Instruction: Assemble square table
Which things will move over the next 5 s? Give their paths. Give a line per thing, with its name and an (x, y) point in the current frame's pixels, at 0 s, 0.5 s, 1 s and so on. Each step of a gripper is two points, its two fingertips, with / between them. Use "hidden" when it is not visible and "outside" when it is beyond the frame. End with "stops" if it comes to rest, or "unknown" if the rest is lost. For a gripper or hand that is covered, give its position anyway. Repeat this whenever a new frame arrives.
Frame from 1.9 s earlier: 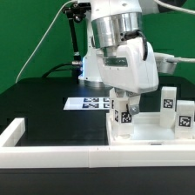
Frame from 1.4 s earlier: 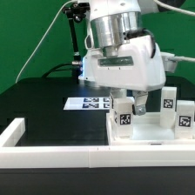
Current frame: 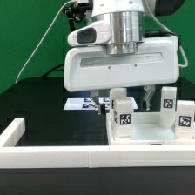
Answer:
gripper: (106, 113)/(141, 110) (113, 113)/(129, 111) (113, 112)/(129, 111) (114, 112)/(127, 112) (120, 111)/(128, 113) (114, 112)/(140, 113) (110, 113)/(146, 112) (105, 116)/(140, 112) (109, 116)/(131, 113) (113, 116)/(128, 114) (114, 116)/(130, 116)

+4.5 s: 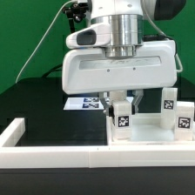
gripper: (113, 116)/(128, 114) (114, 116)/(130, 116) (122, 115)/(132, 117) (120, 115)/(136, 118) (112, 115)/(146, 116) (112, 117)/(149, 115) (106, 118)/(140, 114) (115, 117)/(131, 115) (114, 117)/(130, 117) (116, 117)/(129, 118) (120, 116)/(128, 119)

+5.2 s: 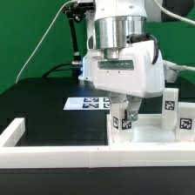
gripper: (118, 116)/(129, 119) (109, 115)/(140, 118) (106, 117)/(143, 117) (109, 117)/(144, 115) (118, 117)/(133, 116) (117, 117)/(134, 117) (116, 117)/(132, 118) (118, 115)/(128, 118) (113, 114)/(136, 119) (106, 115)/(142, 117) (106, 116)/(141, 115)

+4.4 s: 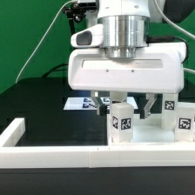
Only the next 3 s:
white table leg with tags: (122, 123) (122, 123) (122, 123) (122, 123) (121, 123) (118, 122) (116, 122)
gripper: (106, 115)/(140, 118) (106, 116)/(142, 115) (106, 117)/(138, 115) (114, 116)/(130, 115) (113, 116)/(129, 117) (111, 114)/(126, 117) (105, 113)/(130, 118)

